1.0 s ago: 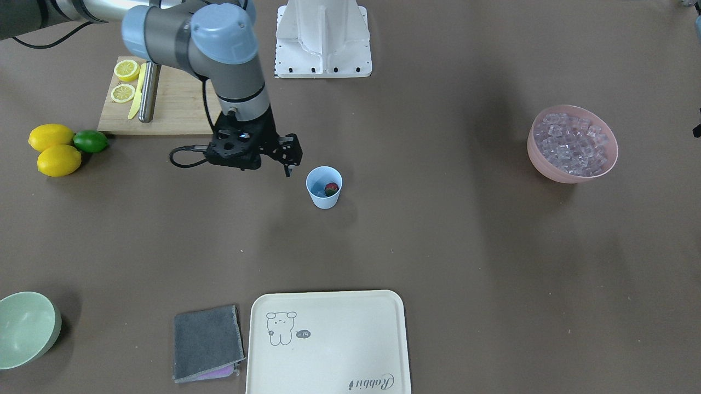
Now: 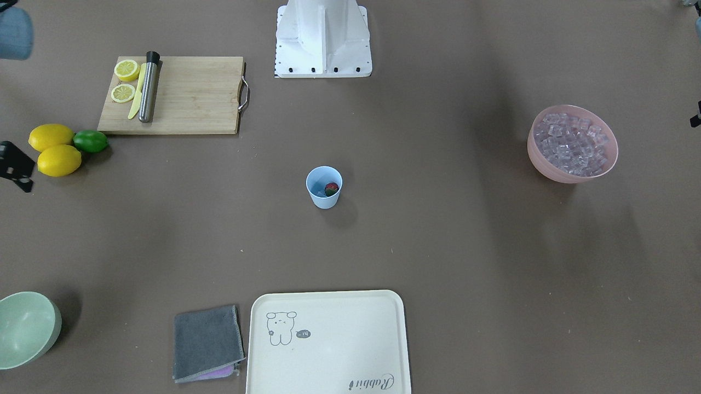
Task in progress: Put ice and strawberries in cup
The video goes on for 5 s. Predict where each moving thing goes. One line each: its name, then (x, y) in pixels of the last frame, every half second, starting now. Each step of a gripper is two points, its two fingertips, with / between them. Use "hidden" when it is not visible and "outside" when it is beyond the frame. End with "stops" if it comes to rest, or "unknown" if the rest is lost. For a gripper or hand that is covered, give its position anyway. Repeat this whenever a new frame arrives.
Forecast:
robot's right gripper: (27, 188)/outside outside outside outside stops

